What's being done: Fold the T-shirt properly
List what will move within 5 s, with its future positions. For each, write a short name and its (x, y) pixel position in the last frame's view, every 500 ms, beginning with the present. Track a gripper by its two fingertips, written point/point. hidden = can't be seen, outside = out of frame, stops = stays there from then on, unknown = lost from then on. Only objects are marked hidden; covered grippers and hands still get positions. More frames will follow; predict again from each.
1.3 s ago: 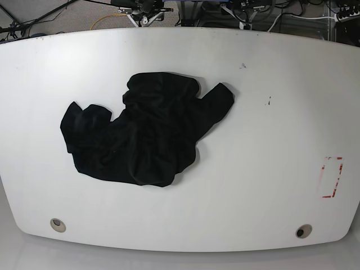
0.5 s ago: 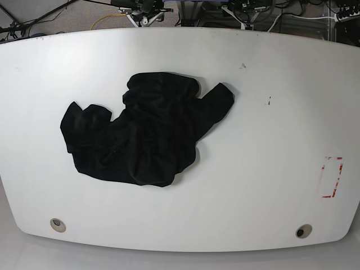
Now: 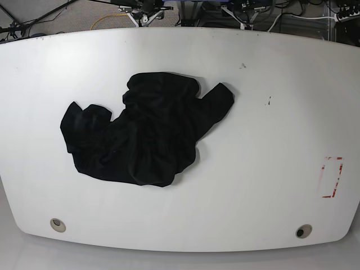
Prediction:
robot's left gripper: (245, 14)/(230, 16) (246, 15)/(231, 16) (252, 18)/(242, 18) (253, 15)/(239, 15) (255, 12)/(241, 13) (258, 12)/(249, 12) (254, 9)/(251, 9) (257, 8)/(252, 8) (257, 8)/(252, 8) (262, 7)/(257, 7) outside
robot's right gripper: (160, 19)/(151, 19) (160, 19)/(152, 18) (160, 18)/(152, 18) (160, 19)/(152, 19) (160, 16)/(152, 15) (158, 9)/(149, 9) (157, 11)/(149, 11) (155, 12)/(146, 11) (155, 10)/(146, 10) (154, 5)/(145, 5) outside

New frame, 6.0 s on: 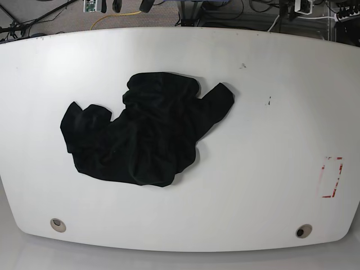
black T-shirt: (146, 130) (146, 130) (146, 130) (146, 130) (146, 130) (146, 130) (146, 130) (146, 130) (146, 130) (154, 132) (161, 133)
robot's left gripper: (290, 23)/(284, 22) (289, 43)/(282, 42) (280, 60)/(273, 59) (276, 72)/(269, 70) (274, 75)/(267, 73) (269, 75)/(262, 72) (250, 77)/(240, 72) (249, 109)/(230, 103) (234, 114)/(216, 107) (216, 103)/(205, 95) (230, 108)/(229, 107)
robot's right gripper: (115, 13)/(104, 13) (106, 48)/(95, 48) (114, 90)/(95, 92) (131, 124)/(109, 135) (146, 122)/(128, 137) (138, 131)/(119, 144) (122, 138)/(121, 139) (121, 143)/(120, 143) (120, 148)/(119, 149) (118, 148)/(117, 149) (117, 157)/(116, 158)

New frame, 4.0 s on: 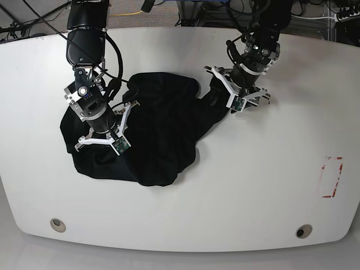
black T-shirt: (146, 130) (154, 132) (161, 133) (172, 137) (190, 163) (212, 210) (220, 242) (184, 194) (181, 159) (188, 132) (189, 122)
robot's left gripper: (234, 114)/(216, 107) (216, 103)/(205, 95) (230, 108)/(229, 107) (277, 147)/(275, 146) (323, 199)/(321, 199) outside outside (350, 204)/(348, 204) (337, 127)/(336, 126) (337, 90)/(336, 90) (337, 89)/(336, 88)
robot's right gripper: (120, 148)/(119, 149) (118, 148)/(117, 149) (117, 157)/(116, 158) (104, 197)/(102, 198) (84, 238)/(83, 239) outside outside (21, 218)/(20, 218) (49, 134)/(48, 134) (61, 79)/(60, 79) (71, 61)/(70, 62)

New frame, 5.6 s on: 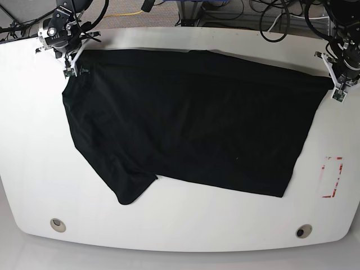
black T-shirt: (188, 119) (191, 116) (191, 115) (191, 115) (191, 115) (191, 115) (193, 115) (193, 115) (193, 115) (193, 115) (196, 113)
robot's left gripper: (340, 90)/(339, 90) (346, 93)/(328, 84) (340, 107)/(322, 99) (342, 125)/(323, 118) (339, 126)/(321, 119) (339, 146)/(322, 141) (319, 168)/(303, 166) (314, 166)/(299, 169) (300, 171)/(282, 173) (284, 174)/(275, 175) (286, 172)/(285, 172)
robot's right gripper: (72, 50)/(70, 51) (90, 50)/(67, 52) (81, 76)/(58, 76) (74, 118)/(53, 115) (83, 133)/(67, 129) (90, 138)/(78, 134) (97, 135)/(96, 135) (97, 135)/(96, 135) (97, 135)/(96, 135) (97, 135)/(96, 135) (91, 134)/(91, 134)

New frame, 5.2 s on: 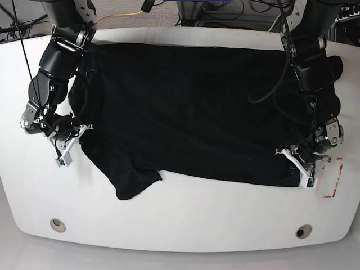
black T-shirt: (197, 112) (200, 136) (193, 197) (180, 211) (183, 161) (184, 136) (185, 114) (187, 105) (191, 104) stops
robot's left gripper: (293, 177)/(293, 177) (307, 198)/(306, 198) (336, 261)/(336, 261) (327, 236)/(326, 236) (322, 149)/(322, 149) (315, 106)/(314, 106) (316, 88)/(316, 88) (334, 88)/(314, 79) (333, 98)/(313, 91) (327, 94)/(308, 88) (317, 94)/(302, 90)
robot's right gripper: (86, 140)/(85, 141) (70, 177)/(69, 177) (39, 241)/(38, 241) (27, 226)/(26, 227) (50, 138)/(50, 138) (65, 86)/(64, 86) (71, 68)/(70, 68) (70, 63)/(43, 69) (80, 70)/(53, 75) (87, 77)/(60, 80) (89, 76)/(85, 76)

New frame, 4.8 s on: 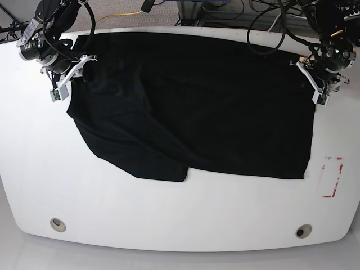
black T-shirt: (191, 104) (194, 98) (197, 94) (197, 94) (198, 93) (199, 93) (200, 93) (199, 93) (199, 93) (197, 94) (186, 102)
robot's left gripper: (316, 95)/(302, 91) (318, 80)/(303, 76) (322, 71)/(306, 66) (326, 86)/(308, 81) (327, 88)/(309, 83) (330, 106)/(312, 102) (347, 147)/(324, 149) (335, 153)/(315, 157) (324, 155)/(304, 160) (306, 160)/(306, 160) (304, 166)/(304, 166)
robot's right gripper: (90, 80)/(82, 81) (83, 73)/(79, 73) (81, 76)/(72, 78) (89, 122)/(73, 125) (106, 146)/(92, 148) (122, 151)/(109, 151) (122, 149)/(120, 149) (121, 149)/(119, 149) (121, 149)/(119, 149) (115, 157)/(113, 157) (91, 167)/(89, 168)

